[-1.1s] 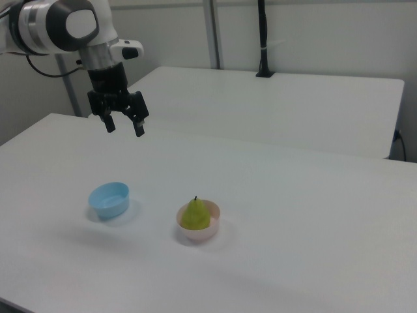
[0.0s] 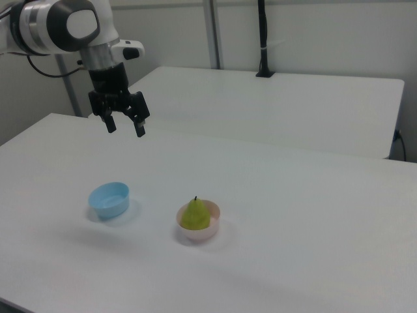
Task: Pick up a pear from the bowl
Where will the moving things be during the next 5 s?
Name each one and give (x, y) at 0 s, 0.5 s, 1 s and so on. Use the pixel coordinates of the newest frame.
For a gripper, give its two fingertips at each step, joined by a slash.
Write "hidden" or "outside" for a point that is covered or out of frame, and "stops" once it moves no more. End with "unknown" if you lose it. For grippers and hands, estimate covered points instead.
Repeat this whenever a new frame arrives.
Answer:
green pear: (195, 216) (195, 216) (195, 216) (195, 216) (196, 216) (198, 217) (197, 210) (196, 200) (223, 205) (258, 217) (276, 235)
gripper: (142, 135)/(115, 132) (146, 137)/(119, 135) (164, 154)/(135, 151) (189, 181)/(159, 178) (209, 206)/(181, 203) (210, 216)/(187, 214) (208, 216)/(189, 215) (204, 202)/(185, 201) (224, 196)/(205, 195) (270, 217)/(249, 214) (286, 233)/(265, 230)

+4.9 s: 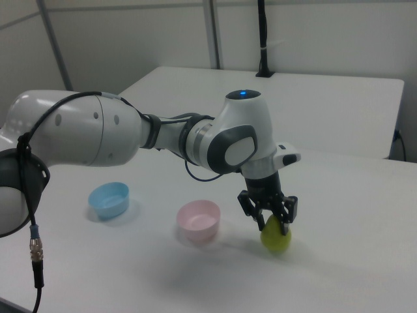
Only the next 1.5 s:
gripper: (286, 233)/(265, 230) (290, 220)/(257, 216) (219, 162)/(190, 160) (156, 133)/(131, 130)

